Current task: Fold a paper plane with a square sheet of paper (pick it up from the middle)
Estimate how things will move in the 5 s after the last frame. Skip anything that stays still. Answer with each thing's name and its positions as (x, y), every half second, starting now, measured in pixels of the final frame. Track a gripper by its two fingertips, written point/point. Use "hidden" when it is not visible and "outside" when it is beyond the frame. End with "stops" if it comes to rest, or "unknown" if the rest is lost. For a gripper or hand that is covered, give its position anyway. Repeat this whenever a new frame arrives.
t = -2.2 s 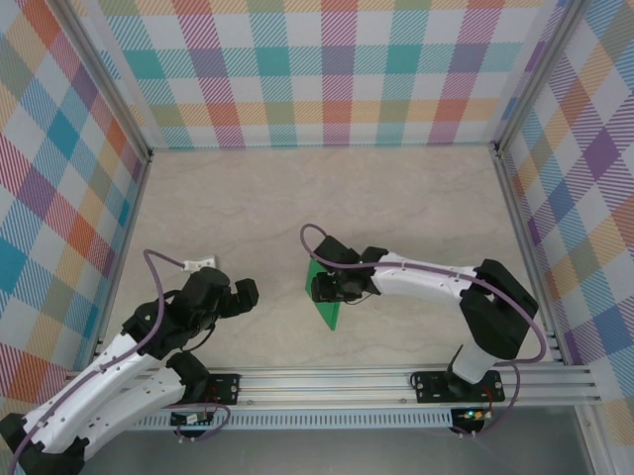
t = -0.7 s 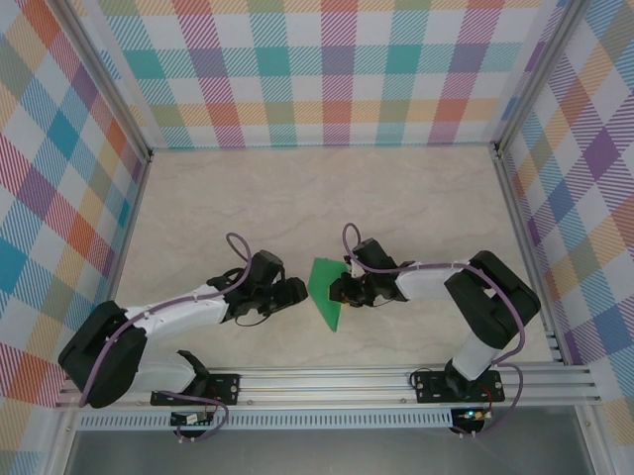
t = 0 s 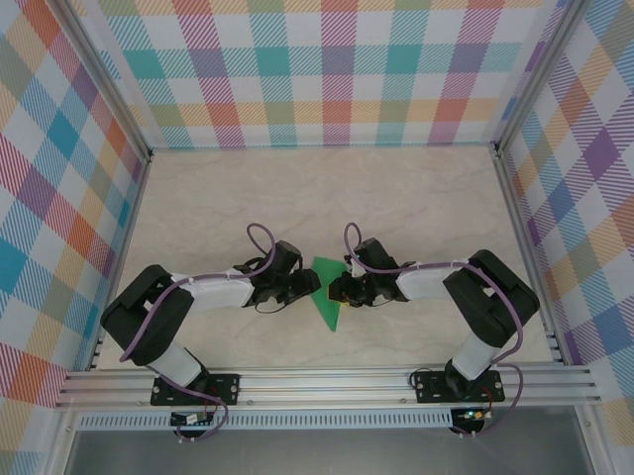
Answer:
robot's left gripper: (305, 292)/(318, 286) (306, 292)/(317, 286) (314, 288)/(324, 283) (320, 284)/(322, 283) (315, 288)/(324, 283) (313, 284)/(322, 280) (319, 283)/(320, 283) (318, 278)/(319, 278) (318, 278)/(319, 278) (317, 277)/(318, 277) (303, 277)/(315, 270)
robot's right gripper: (328, 298)/(333, 300) (327, 297)/(333, 299) (327, 297)/(333, 299) (335, 295)/(341, 297) (334, 295)/(340, 297) (333, 295)/(339, 296) (334, 291)/(345, 292) (328, 308)/(344, 301) (319, 314)/(333, 303) (324, 304)/(330, 300) (325, 308)/(326, 307)

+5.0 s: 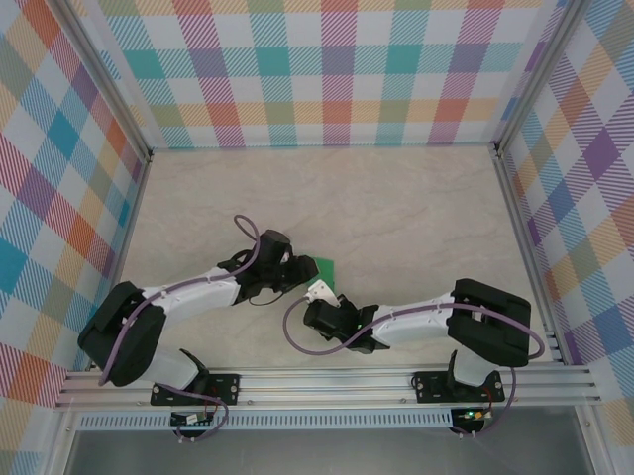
robot's left gripper: (303, 277)/(315, 271) (274, 278)/(293, 267) (285, 288)/(307, 273) (303, 281)/(318, 271) (308, 280)/(308, 280) (309, 278)/(309, 278) (309, 279)/(309, 279) (297, 280)/(308, 273) (283, 281)/(296, 273) (311, 283)/(323, 277) (317, 282)/(329, 275)
robot's right gripper: (325, 307)/(326, 307) (329, 310)/(330, 310) (329, 313)/(332, 312) (329, 316)/(333, 313) (325, 321)/(335, 312) (318, 320)/(331, 309) (325, 315)/(327, 313) (328, 318)/(329, 317) (328, 311)/(329, 310) stops

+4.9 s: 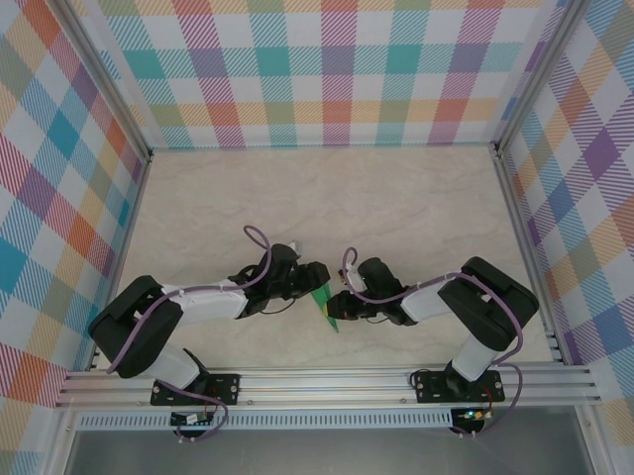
robot's right gripper: (324, 310)/(325, 310) (326, 307)/(327, 307) (326, 305)/(327, 306) (326, 305)/(327, 306) (325, 304)/(328, 306) (331, 310)/(333, 312) (334, 313)/(336, 314) (337, 318)/(343, 319) (331, 313)/(337, 314) (330, 318)/(335, 318) (328, 317)/(332, 317)

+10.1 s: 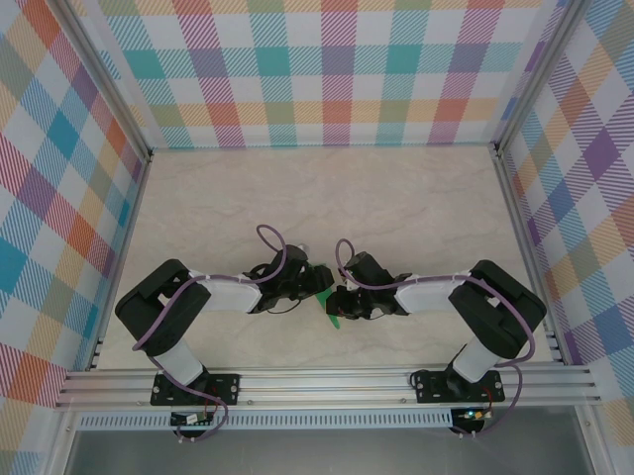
robot's left gripper: (320, 285)/(332, 280) (319, 285)/(331, 280) (319, 281)/(328, 278) (314, 280)/(321, 278) (313, 285)/(321, 283) (315, 277)/(324, 274) (320, 282)/(328, 279) (319, 279)/(328, 276) (312, 270)/(320, 267) (310, 267)/(318, 264) (298, 257)/(307, 253)

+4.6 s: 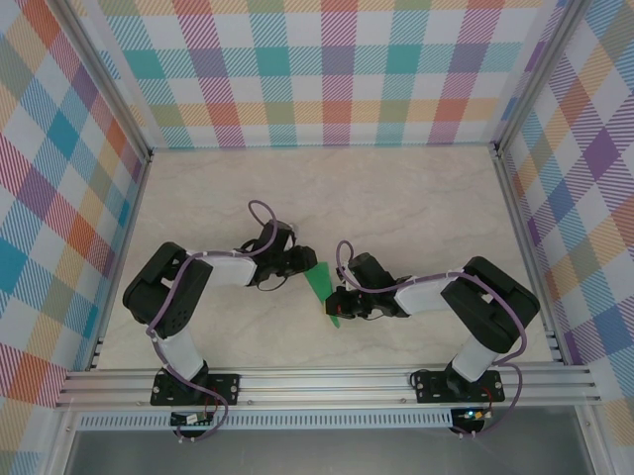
robot's left gripper: (306, 262)/(314, 259) (297, 251)/(305, 248) (320, 269)/(327, 267) (319, 279)/(325, 277) stops
robot's right gripper: (326, 312)/(326, 312) (326, 313)/(326, 313) (325, 313)/(326, 313) (328, 314)/(329, 315) (320, 302)/(321, 302) (326, 309)/(328, 309) (330, 314)/(333, 315) (331, 317)/(333, 317) (331, 322)/(334, 322) (334, 325)/(337, 326) (319, 298)/(322, 298)

